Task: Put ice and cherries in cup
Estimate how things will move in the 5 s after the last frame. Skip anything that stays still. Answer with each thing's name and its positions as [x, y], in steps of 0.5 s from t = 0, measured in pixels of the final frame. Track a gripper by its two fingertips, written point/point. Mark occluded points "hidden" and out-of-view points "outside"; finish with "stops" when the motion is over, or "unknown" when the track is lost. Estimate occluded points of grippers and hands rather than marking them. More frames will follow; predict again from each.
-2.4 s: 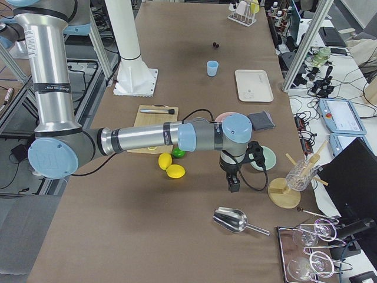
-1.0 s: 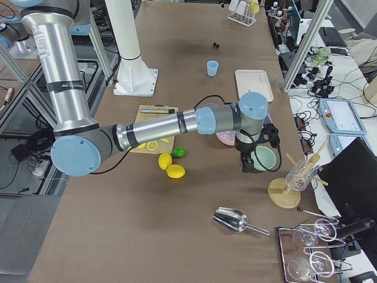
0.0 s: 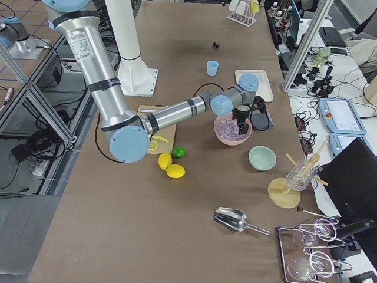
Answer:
robot's right gripper: [234, 120]/[240, 133] [230, 123]/[236, 136] [228, 124]/[234, 137] [227, 126]/[232, 138] [227, 129]/[231, 137] [228, 131]/[230, 135] [228, 131]/[229, 133] [229, 127]/[232, 134] [230, 122]/[236, 134] [231, 123]/[236, 134] [232, 127]/[234, 131]

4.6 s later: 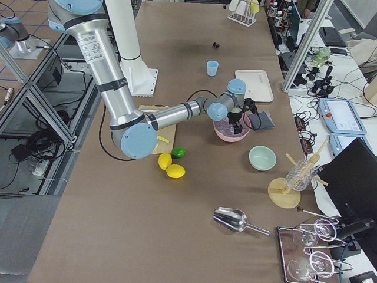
clear ice cube: [232, 129] [232, 128] [233, 117] [235, 98] hidden hidden hidden hidden hidden hidden hidden
robot's right gripper: [231, 124]/[236, 133] [232, 127]/[234, 130] [235, 123]/[237, 127] [237, 93]/[238, 96] [227, 70]/[228, 73] [220, 61]/[221, 64] [216, 58]/[217, 60] [215, 59]/[216, 62] [219, 56]/[221, 64] [234, 71]/[237, 81] [241, 102]/[249, 114]

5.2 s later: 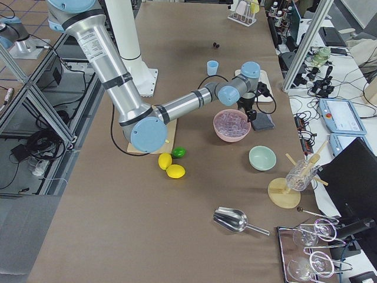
robot's right gripper: [240, 111]/[248, 122] [234, 122]/[243, 132] [230, 121]/[239, 131] [230, 122]/[236, 128] [234, 123]/[236, 126] [236, 119]/[238, 121] [235, 94]/[236, 97] [222, 69]/[223, 71] [211, 56]/[211, 58] [213, 53]/[214, 56] [216, 59]/[217, 62]

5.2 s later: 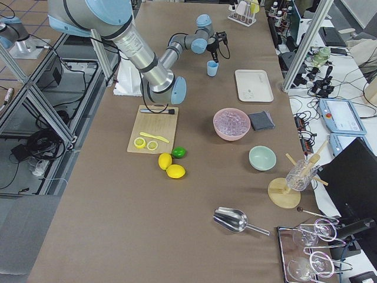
robot's right gripper: [216, 60]/[217, 62] [214, 58]/[216, 65] [217, 59]/[219, 69] [224, 86]/[228, 97] [234, 89]/[240, 100] [237, 98]/[245, 109] [235, 109]/[244, 120] [234, 111]/[242, 121] [233, 113]/[243, 123] [234, 115]/[242, 124] [235, 117]/[241, 123]

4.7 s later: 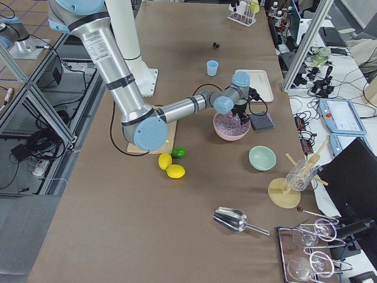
robot's left gripper: [237, 7]/[234, 13] [237, 7]/[234, 13] [237, 7]/[234, 13] [237, 10]/[234, 16] [237, 14]/[233, 19] [237, 16]/[232, 21] [235, 18]/[230, 23] [234, 19]/[229, 24] [232, 20]/[228, 24] [223, 27]/[220, 31] [216, 37]/[213, 41]
robot's right gripper: [235, 117]/[242, 124] [237, 119]/[240, 122] [241, 115]/[244, 119] [240, 101]/[242, 104] [230, 75]/[232, 78] [220, 59]/[222, 62] [212, 59]/[214, 62] [211, 62]/[212, 64] [210, 60]/[212, 65] [214, 54]/[218, 63] [228, 71]/[234, 83]

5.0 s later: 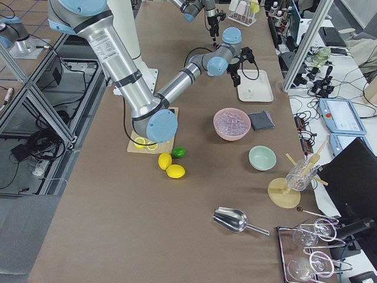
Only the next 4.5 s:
pair of dark cherries: [216, 45] [216, 45] [216, 45] [216, 45] [216, 46] [219, 44] [219, 47] [217, 53] [215, 58] hidden
robot's left gripper: [216, 37]/[213, 42] [213, 42]/[209, 46] [213, 44]/[210, 48] [213, 45]/[211, 48] [213, 46]/[212, 48] [215, 44]/[214, 46] [217, 43]/[217, 44] [212, 53]/[211, 54] [210, 58]/[209, 59] [208, 62]/[207, 63]
robot's right gripper: [229, 72]/[235, 84] [227, 97]/[235, 112] [218, 128]/[225, 143] [216, 140]/[223, 155] [216, 143]/[223, 158] [217, 142]/[225, 157] [217, 143]/[225, 159] [217, 144]/[225, 160] [217, 146]/[224, 162] [218, 146]/[226, 163]

